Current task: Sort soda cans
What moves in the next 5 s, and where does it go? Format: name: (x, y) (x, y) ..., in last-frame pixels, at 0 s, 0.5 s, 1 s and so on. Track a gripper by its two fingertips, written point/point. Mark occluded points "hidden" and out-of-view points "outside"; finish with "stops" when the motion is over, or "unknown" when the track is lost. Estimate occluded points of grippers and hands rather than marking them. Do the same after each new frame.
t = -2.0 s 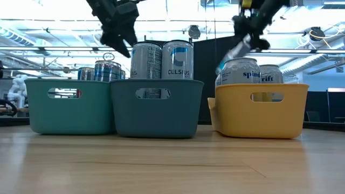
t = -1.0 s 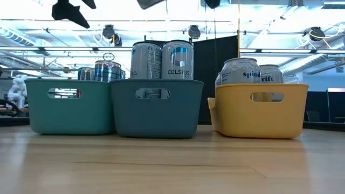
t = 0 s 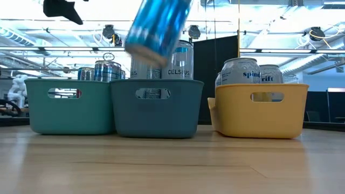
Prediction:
blue and silver Red Bull can: (160, 25) (189, 71) (189, 81) stops
robot's left gripper: (82, 24)/(88, 2) (80, 29)/(84, 7) (81, 24)/outside (79, 19)/outside (84, 20)/outside (90, 17)/outside (97, 19)/outside (117, 26)/(121, 11) outside outside (193, 30)/(201, 1)
robot's right gripper: outside (181, 49)/(187, 62) (177, 45)/(184, 63) (171, 43)/(180, 61) outside outside outside outside/(284, 16) outside/(283, 15) outside/(289, 14) outside/(288, 12)

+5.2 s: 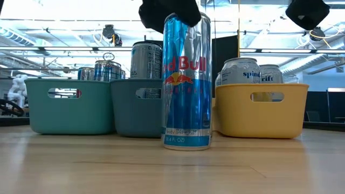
blue and silver Red Bull can: (187, 81) (187, 81) (194, 59) (198, 36) (177, 14) (118, 13) (76, 43) (76, 81) (78, 91) (79, 95) (79, 95)
robot's left gripper: (190, 42)/(197, 19) (191, 46)/(198, 25) (189, 50)/(196, 33) (195, 4)/outside outside outside (81, 24)/(85, 14) (82, 63)/(88, 60) (86, 70)/(93, 67) (86, 70)/(92, 67) (95, 46)/(98, 38)
robot's right gripper: outside/(288, 12) outside/(288, 12) outside/(288, 12) outside/(288, 12) outside/(287, 13) outside/(288, 14) outside/(282, 15) stops

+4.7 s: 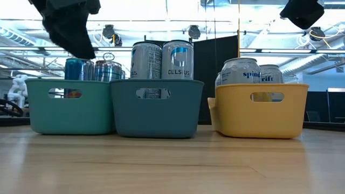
robot's left gripper: (90, 64)/(94, 59) (92, 39)/(90, 33) (103, 24)/(98, 15) (91, 38)/(84, 25) (82, 42)/(69, 25) (88, 50)/(73, 34) (90, 53)/(75, 44) (94, 58)/(88, 48) stops
robot's right gripper: outside/(282, 14) outside/(282, 14) outside/(280, 15) outside/(273, 18) outside/(269, 22) outside/(269, 23) outside/(269, 22) outside/(268, 22) (280, 5)/(266, 26) (284, 33)/(268, 46) (289, 25)/(273, 39)

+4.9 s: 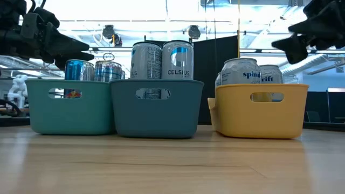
robot's right gripper: (286, 31)/(271, 45) (284, 34)/(269, 48) (281, 44)/(267, 53) stops

